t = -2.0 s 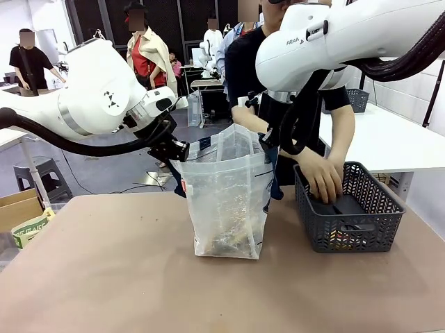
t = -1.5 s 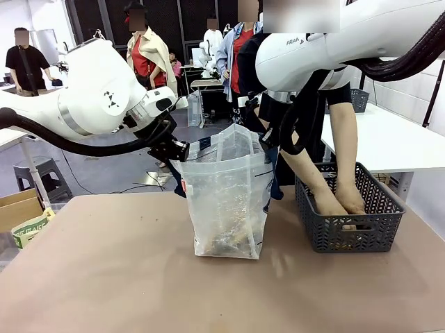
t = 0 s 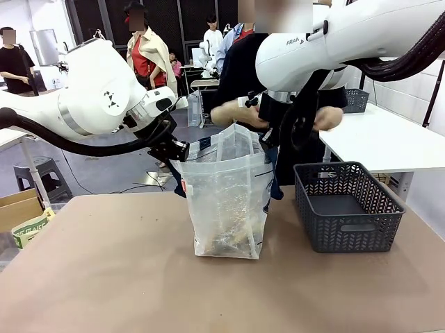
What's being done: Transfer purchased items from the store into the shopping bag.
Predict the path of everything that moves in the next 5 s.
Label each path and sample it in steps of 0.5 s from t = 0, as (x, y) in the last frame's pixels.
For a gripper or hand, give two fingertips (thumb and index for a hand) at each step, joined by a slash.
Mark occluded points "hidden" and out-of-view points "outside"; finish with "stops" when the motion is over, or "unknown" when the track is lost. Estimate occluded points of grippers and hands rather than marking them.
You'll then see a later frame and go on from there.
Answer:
dark gray perforated basket: (346, 207) (346, 207) (346, 207) (346, 207) (346, 207) (346, 207) (346, 207) (346, 206) (344, 200) (343, 195) (350, 173)
hand on the left: (270, 117)/(275, 125) (250, 124)/(249, 130) (230, 132)/(223, 135) outside outside outside outside outside outside outside (308, 161)/(309, 173)
hand on the right: (315, 121)/(314, 129) (279, 114)/(278, 124) (243, 106)/(242, 118) (247, 119)/(247, 130) (278, 144)/(281, 154) (309, 170)/(315, 178) (315, 175)/(321, 183) (314, 173)/(320, 182) (313, 167)/(323, 174) (312, 160)/(325, 166) (316, 144)/(329, 146)

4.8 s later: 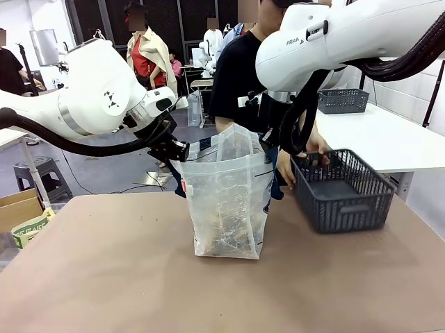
translucent shopping bag with blue handles: (225, 195) (228, 194) (229, 194) (232, 196) (233, 198) (232, 201) (230, 203) (232, 204) (233, 204) (231, 200) (226, 198)
dark gray perforated basket: (342, 191) (363, 144) (382, 128) (393, 130) (396, 132) stops
dark gray perforated basket: (343, 101) (343, 101) (343, 101) (343, 101) (343, 101) (343, 101) (343, 101) (343, 101) (343, 101) (342, 104) (353, 112)
hand on the left: (296, 174)/(293, 188) (327, 141)/(333, 150) (364, 127)/(374, 134) (380, 127)/(389, 134) (356, 136)/(364, 141) (309, 172)/(309, 178) (291, 193)/(286, 201) (296, 194)/(293, 202) (300, 194)/(297, 202) (296, 192)/(292, 200) (295, 189)/(291, 197)
hand on the right: (311, 156)/(326, 161) (322, 125)/(332, 124) (337, 116)/(347, 115) (348, 116)/(357, 117) (338, 121)/(339, 127) outside outside outside outside outside outside
robot's left gripper: (187, 172)/(186, 172) (190, 171)/(190, 171) (198, 166)/(198, 166) (214, 163)/(214, 163) (213, 166)/(213, 166) (213, 171)/(212, 171) (213, 173)/(213, 173) (220, 173)/(220, 173) (223, 173)/(222, 173) (217, 170)/(217, 170) (205, 166)/(204, 166)
robot's right gripper: (270, 163)/(270, 163) (270, 163)/(269, 163) (262, 162)/(261, 162) (254, 161)/(254, 161) (254, 161)/(253, 161) (249, 160)/(249, 160) (248, 161)/(247, 161) (241, 158)/(241, 158) (238, 157)/(238, 157) stops

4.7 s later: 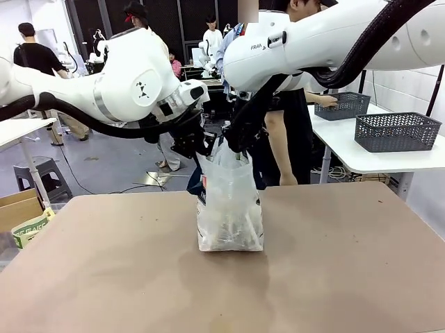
dark gray perforated basket: (342, 106) (359, 116) (364, 116) (368, 117) stops
hand on the left: (293, 191)/(289, 199) (296, 188)/(291, 196) (296, 188)/(291, 196) (296, 188)/(291, 197) (297, 189)/(292, 198) (293, 191)/(289, 199) (293, 192)/(289, 200) (262, 176)/(264, 185) (267, 175)/(271, 186) (280, 183)/(286, 192) (296, 187)/(302, 195)
robot's left gripper: (209, 167)/(209, 167) (205, 167)/(204, 167) (199, 169)/(198, 169) (201, 168)/(201, 168) (211, 167)/(211, 167) (210, 169)/(210, 169) (218, 167)/(206, 167) (227, 153)/(204, 158) (236, 151)/(209, 158) (239, 148)/(213, 157) (240, 153)/(214, 161)

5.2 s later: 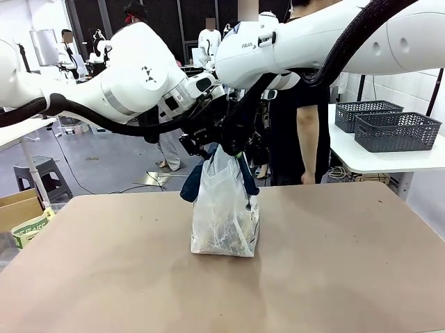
translucent shopping bag with blue handles: (223, 203) (223, 204) (223, 204) (223, 205) (223, 205) (225, 205) (225, 205) (225, 204) (226, 198) (227, 194) (227, 194)
robot's left gripper: (239, 157)/(213, 163) (237, 162)/(209, 165) (235, 165)/(206, 166) (233, 166)/(204, 168) (226, 167)/(211, 168) (220, 167)/(218, 168) stops
robot's right gripper: (231, 163)/(231, 163) (231, 163)/(231, 163) (231, 163)/(231, 163) (230, 163)/(230, 163) (229, 163)/(229, 163) (229, 163)/(229, 163) (229, 163)/(228, 163) (230, 163)/(227, 162) (243, 151)/(224, 146) (276, 151)/(247, 142) (294, 141)/(271, 145)

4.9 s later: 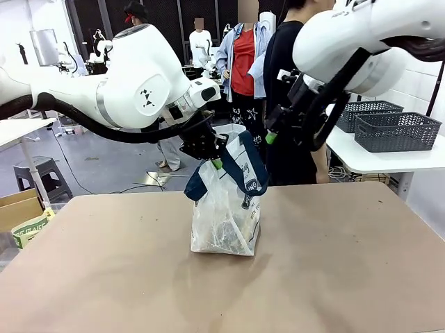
translucent shopping bag with blue handles: (227, 194) (227, 194) (227, 194) (222, 184) (217, 175) (194, 162) (156, 152) (108, 157) (73, 170) (72, 181) (65, 188)
robot's left gripper: (219, 167)/(219, 167) (219, 167)/(219, 167) (219, 167)/(219, 167) (215, 164)/(214, 163) (207, 140)/(206, 140) (186, 126)/(185, 126) (140, 110)/(139, 110) (82, 118)/(81, 118) (51, 127)/(50, 128) (54, 138)/(53, 138) (44, 144)/(43, 145)
robot's right gripper: (294, 143)/(269, 143) (285, 136)/(271, 146) stops

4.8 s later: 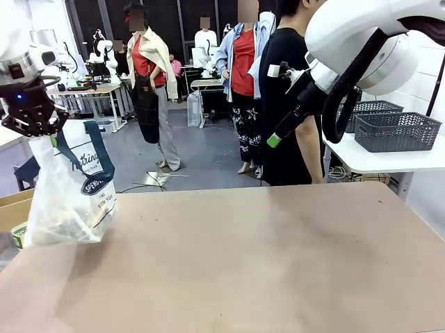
translucent shopping bag with blue handles: (70, 186) (58, 191) (50, 202) (49, 207) (49, 208) (47, 208) stops
robot's left gripper: (52, 145)/(51, 145) (37, 151)/(36, 151) (24, 175)/(23, 175) (25, 176)/(24, 176) (32, 175)/(19, 177) (43, 170)/(11, 176) (50, 164)/(8, 171) (75, 152)/(37, 157) (127, 136)/(104, 142) (129, 136)/(121, 137) (124, 129)/(117, 123)

